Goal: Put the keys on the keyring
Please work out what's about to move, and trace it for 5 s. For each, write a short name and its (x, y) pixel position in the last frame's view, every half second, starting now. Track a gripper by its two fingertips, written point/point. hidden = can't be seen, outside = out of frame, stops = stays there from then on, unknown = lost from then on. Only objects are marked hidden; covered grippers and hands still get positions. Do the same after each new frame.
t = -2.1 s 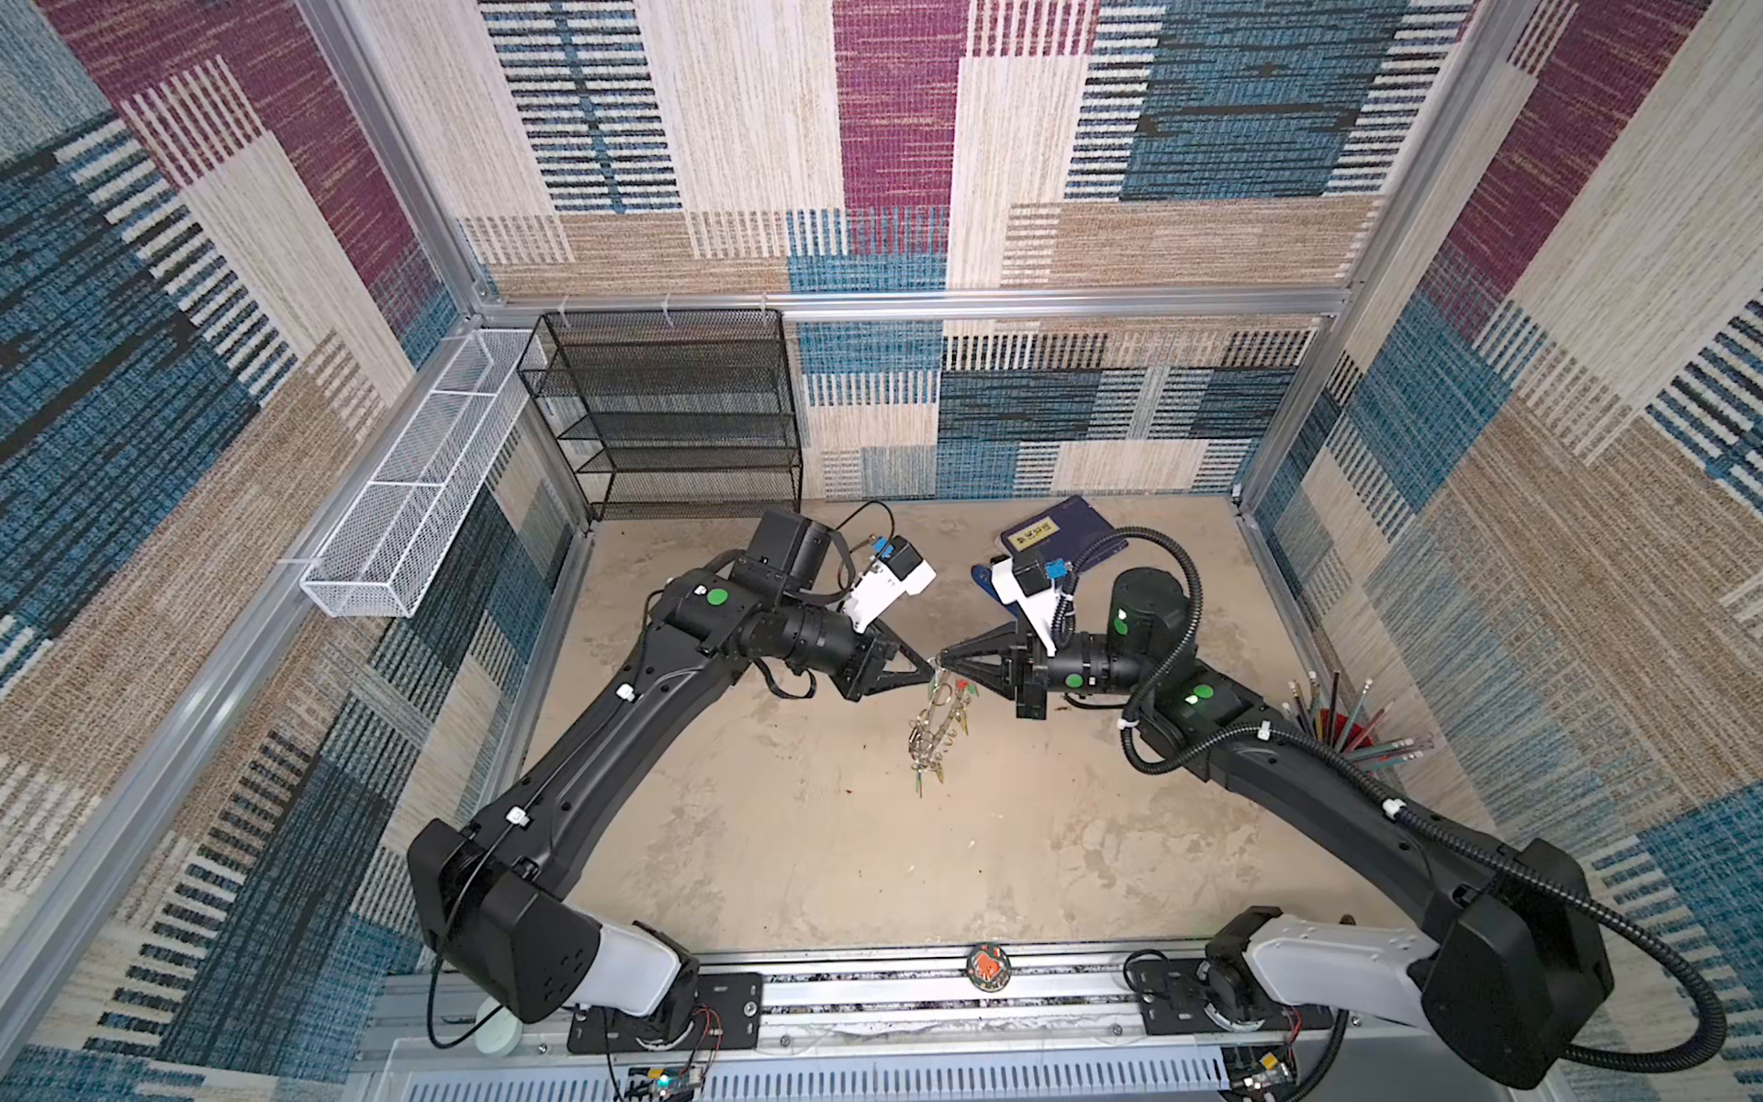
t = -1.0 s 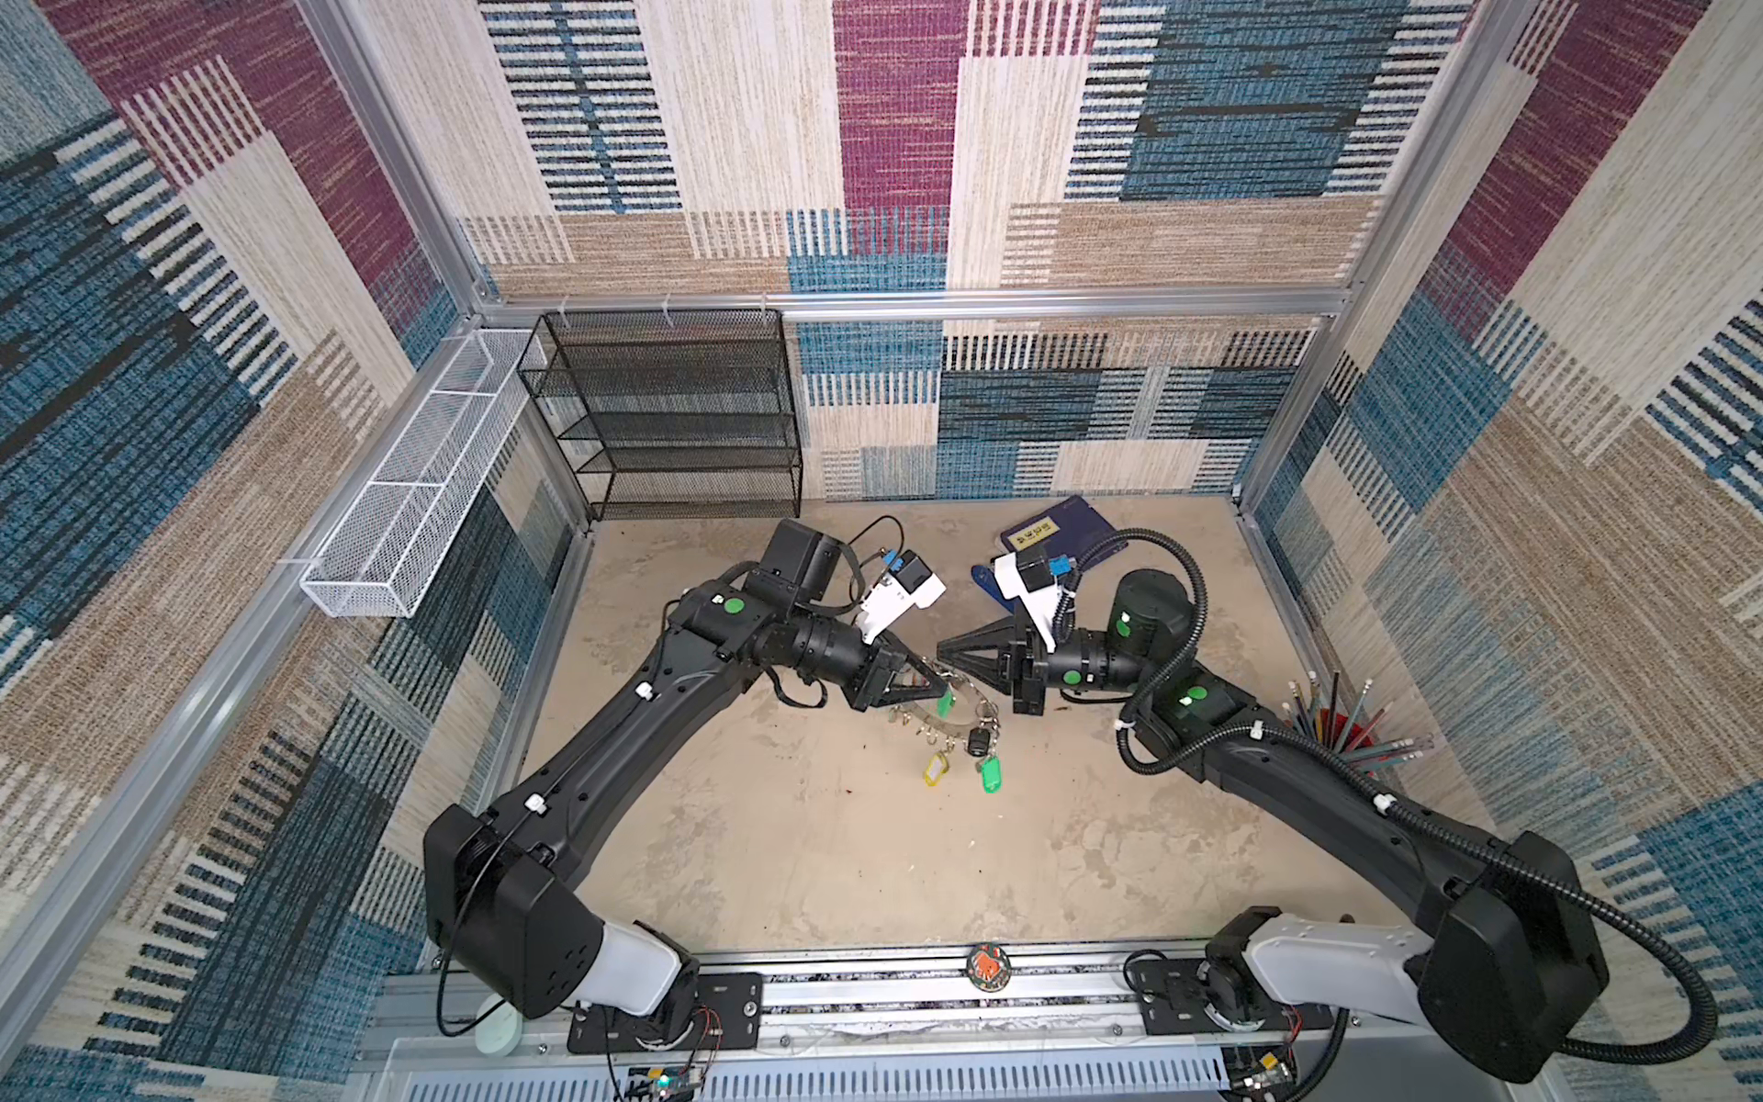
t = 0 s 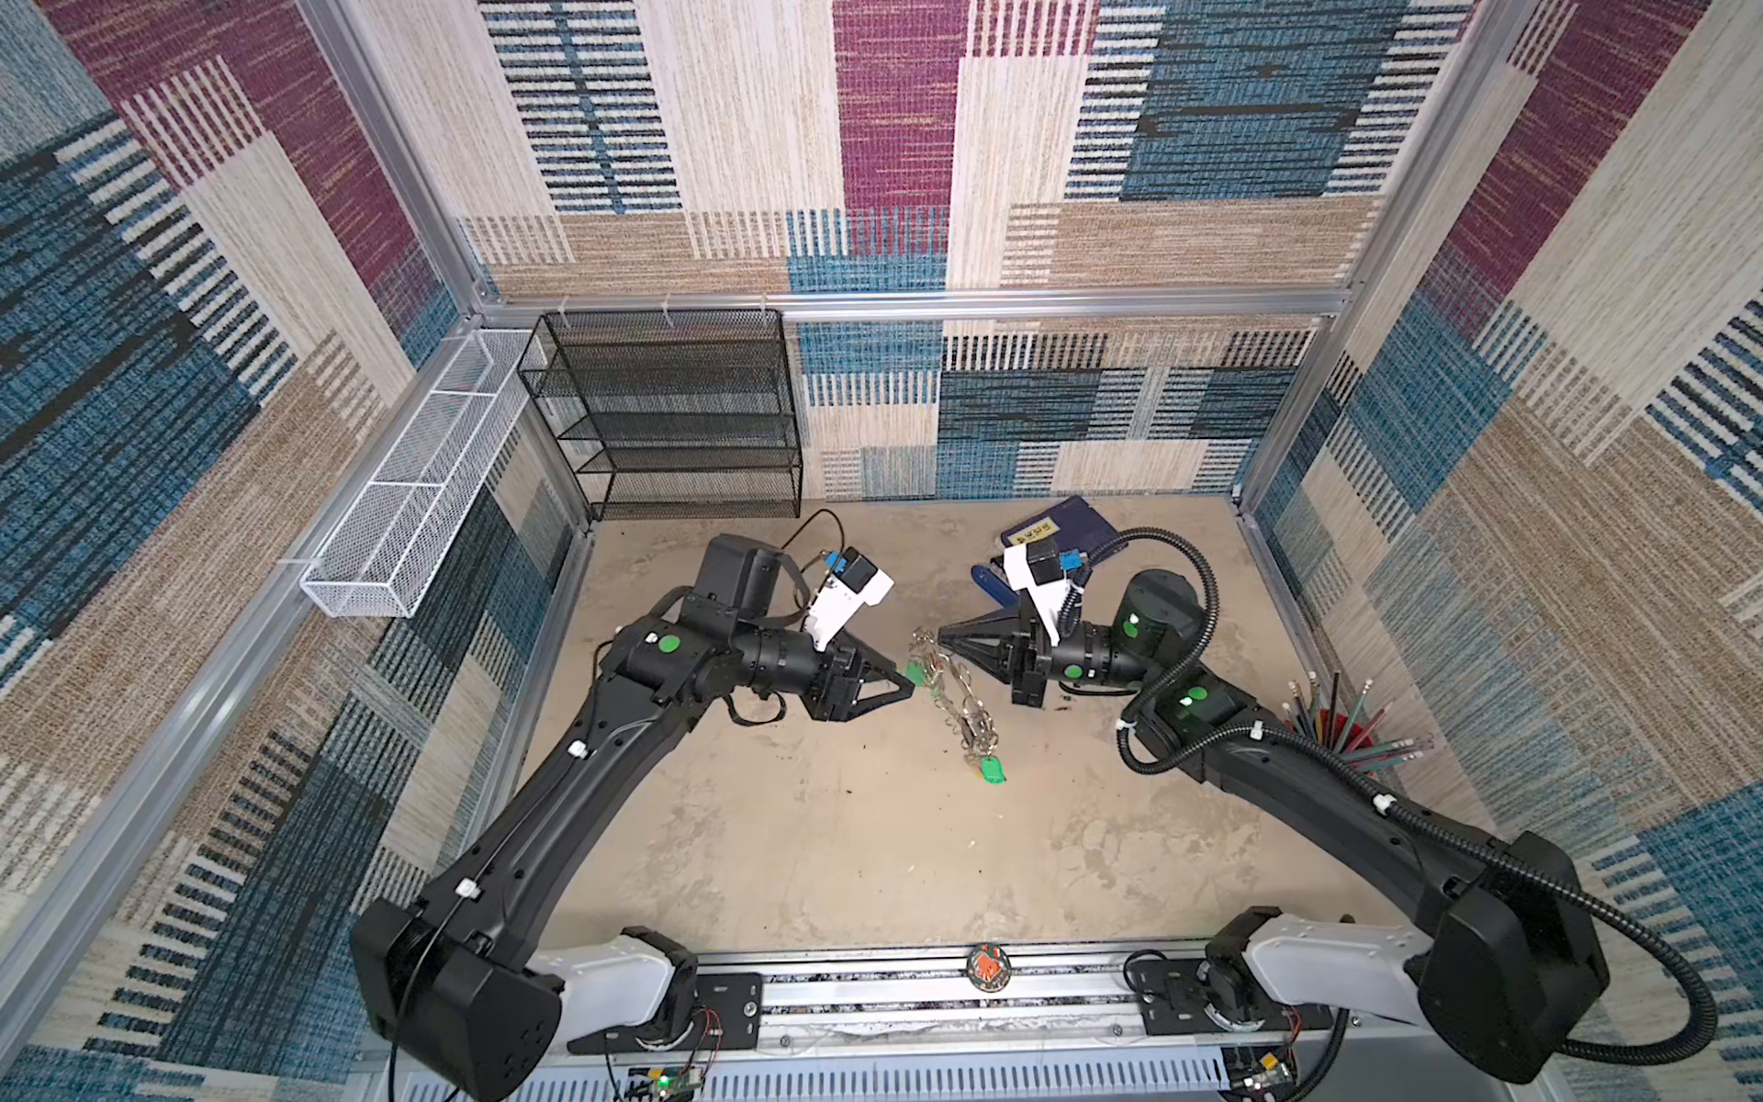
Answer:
left gripper: (912, 678)/(909, 694) (920, 634)/(923, 658) (931, 642)/(934, 658) (934, 643)/(936, 655) (938, 644)/(938, 652) (937, 646)/(937, 652) (933, 649)/(932, 655) (930, 652)/(927, 657) (925, 650)/(923, 659) (920, 645)/(920, 660) (910, 640)/(914, 667)

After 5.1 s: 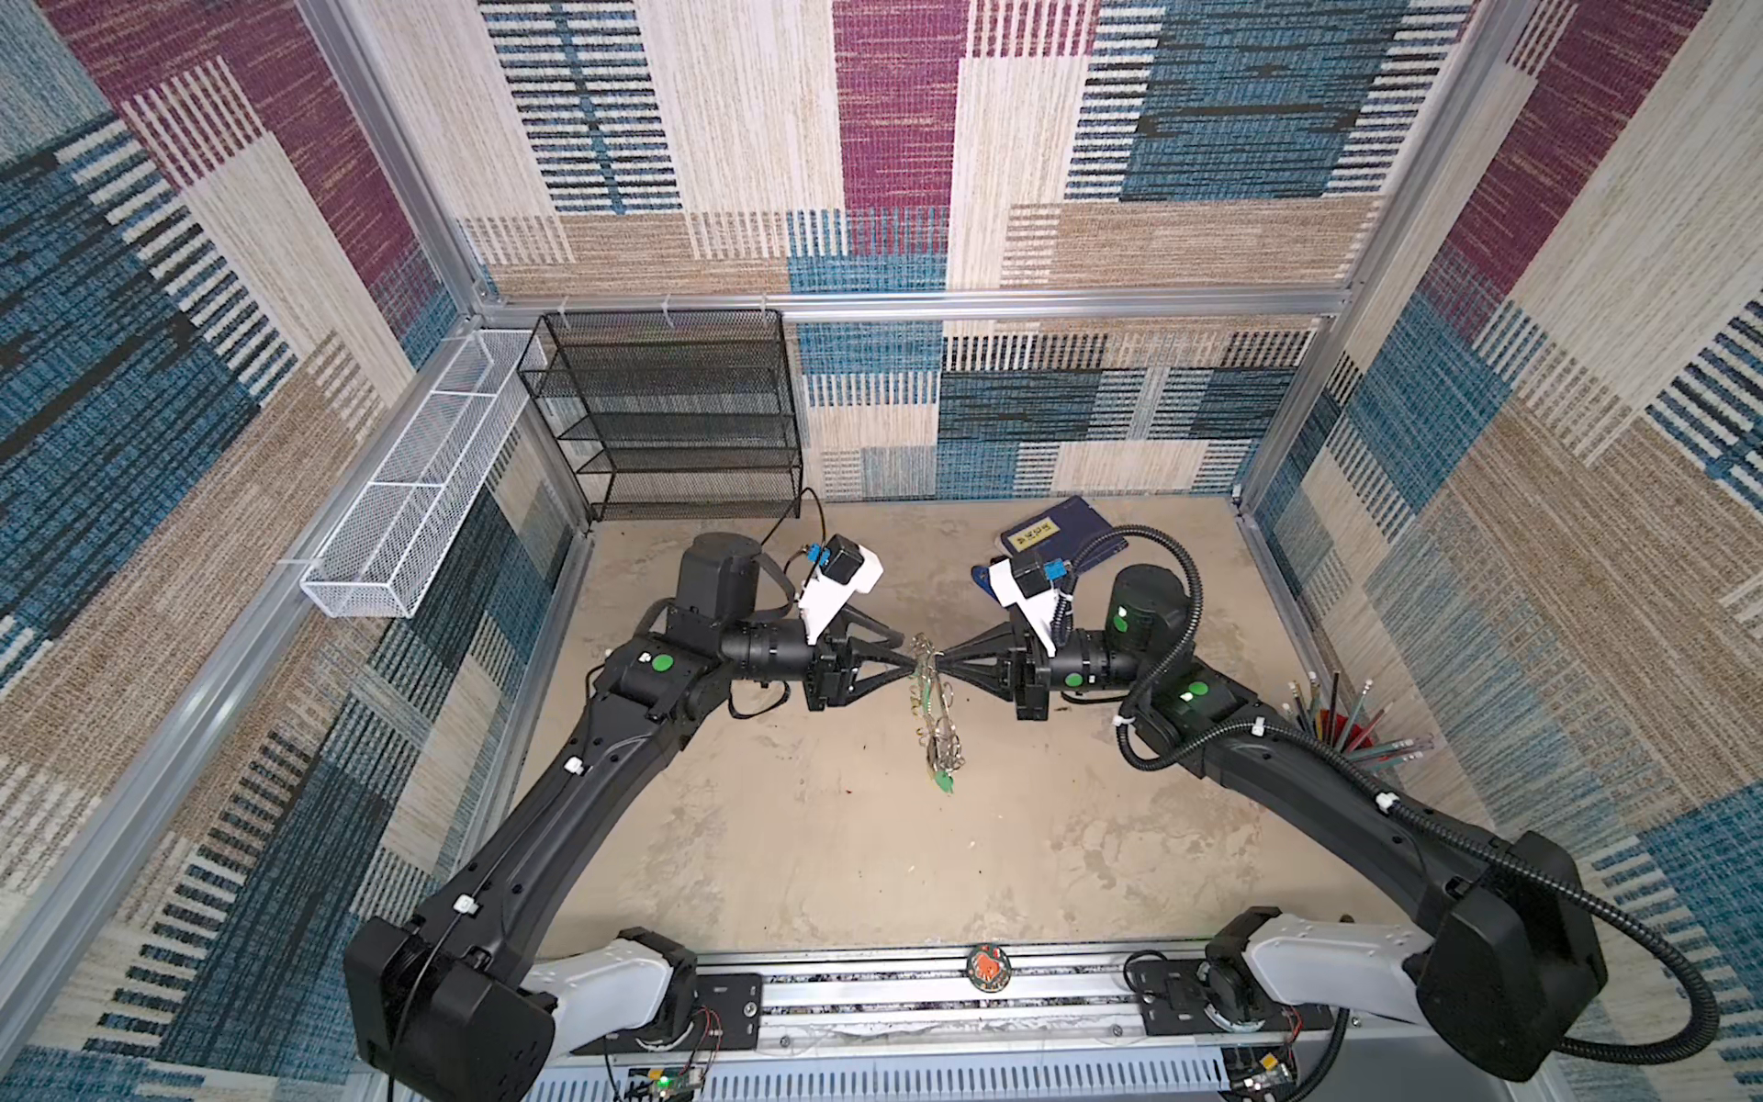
left gripper: (906, 639)/(912, 669) (928, 639)/(931, 667) (939, 658)/(939, 664) (938, 658)/(938, 664) (937, 658)/(937, 664) (934, 657)/(934, 663) (931, 655)/(931, 661) (928, 653)/(928, 659) stops
right gripper: (937, 656)/(937, 661) (931, 650)/(931, 656) (934, 647)/(934, 653) (933, 647)/(933, 653) (931, 647)/(931, 653) (942, 630)/(943, 652) (949, 617)/(951, 652) (931, 641)/(931, 657) stops

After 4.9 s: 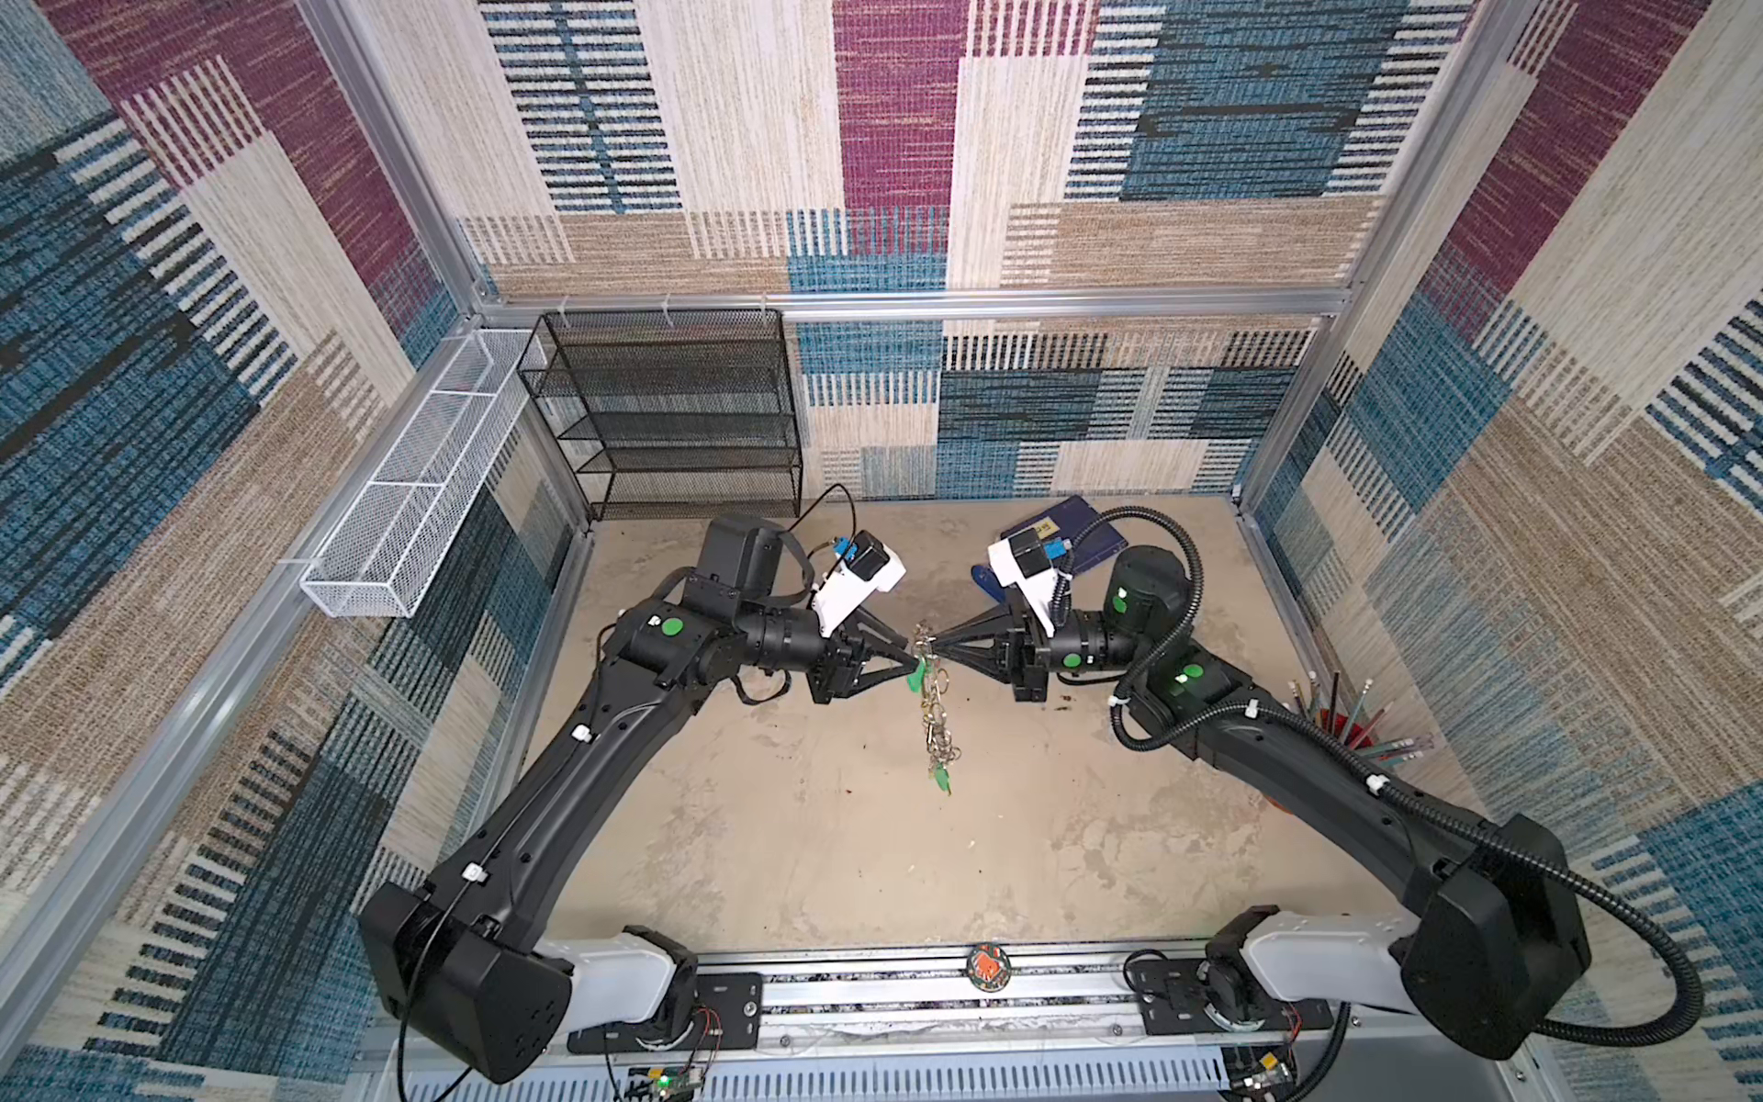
right gripper: (928, 642)/(928, 647) (930, 642)/(930, 647) (931, 642)/(931, 647) (931, 640)/(931, 645) (932, 640)/(932, 645) (933, 641)/(933, 646) (934, 642)/(934, 647) (934, 642)/(934, 647) (934, 642)/(934, 647) (945, 631)/(945, 646) (963, 613)/(963, 643)

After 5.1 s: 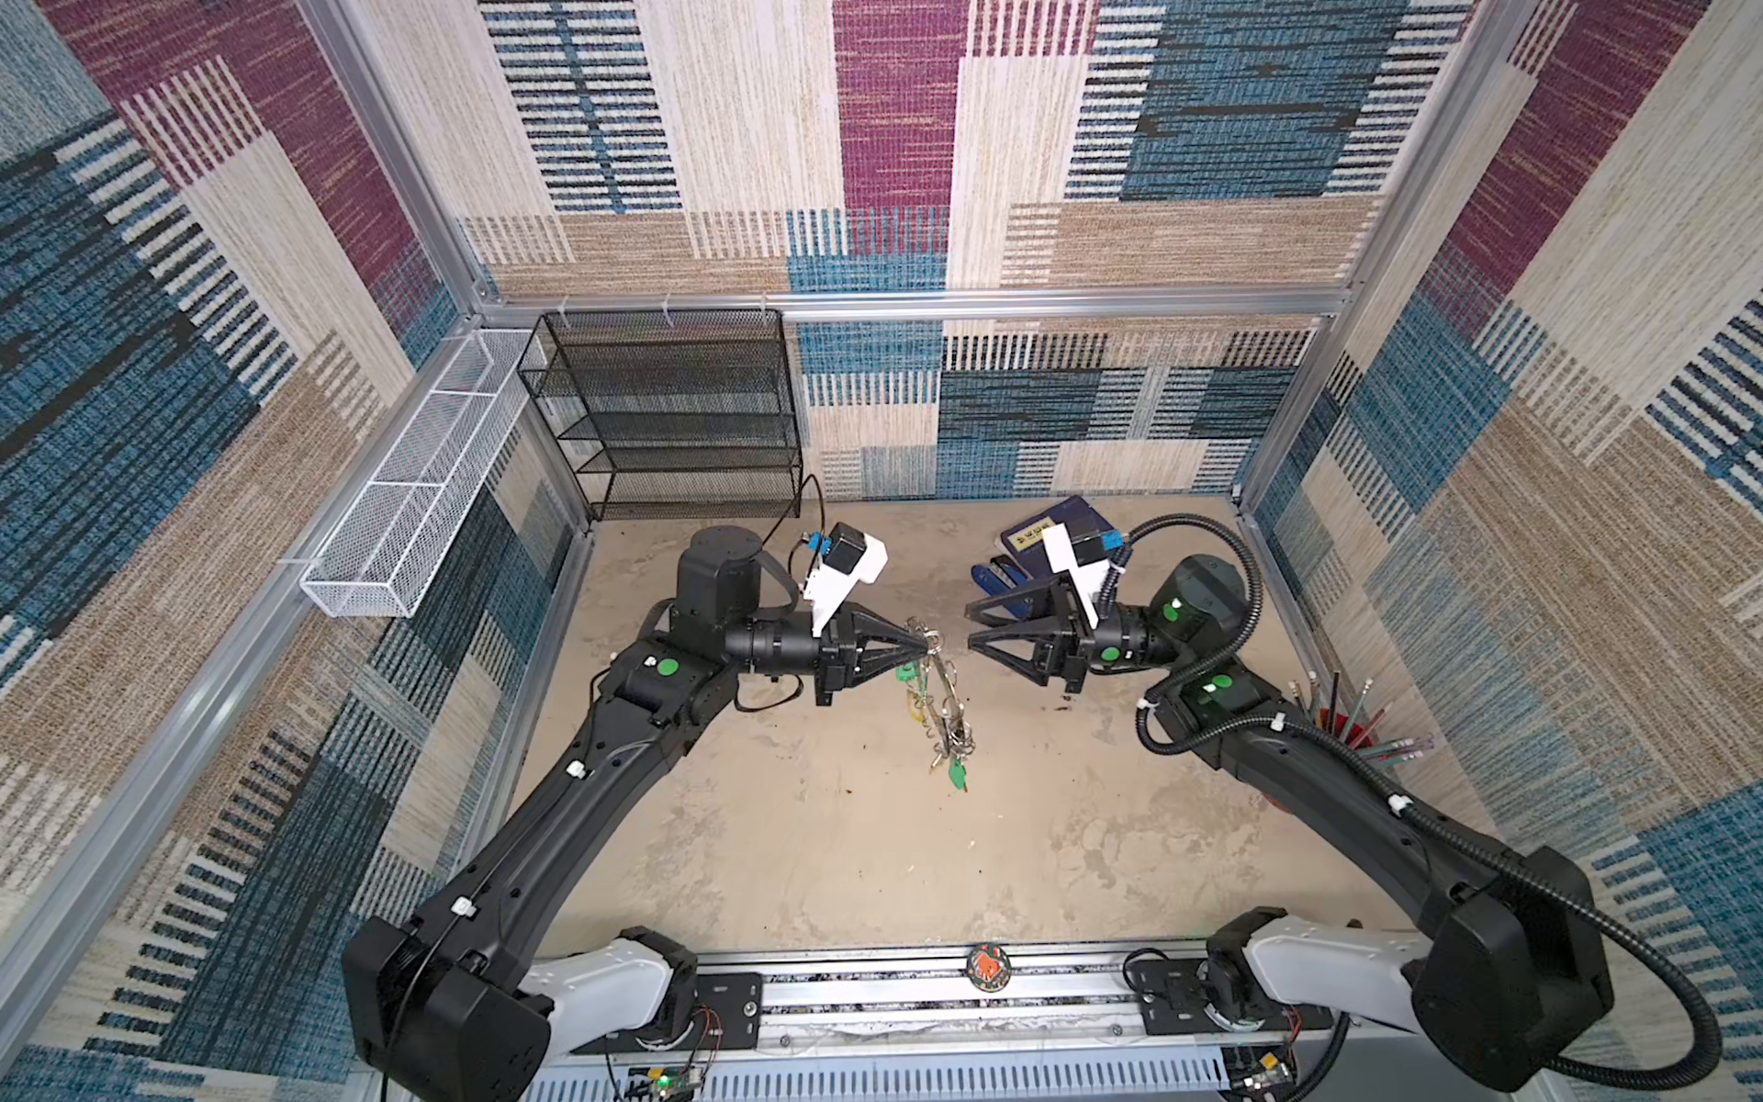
large metal keyring with tagged keys: (939, 703) (939, 708) (948, 719) (947, 717) (943, 710) (939, 705) (945, 708) (972, 716) (970, 707) (977, 709) (948, 720)
right gripper: (967, 609)/(967, 642) (966, 607)/(968, 642) (949, 624)/(949, 645) (942, 642)/(942, 647) stops

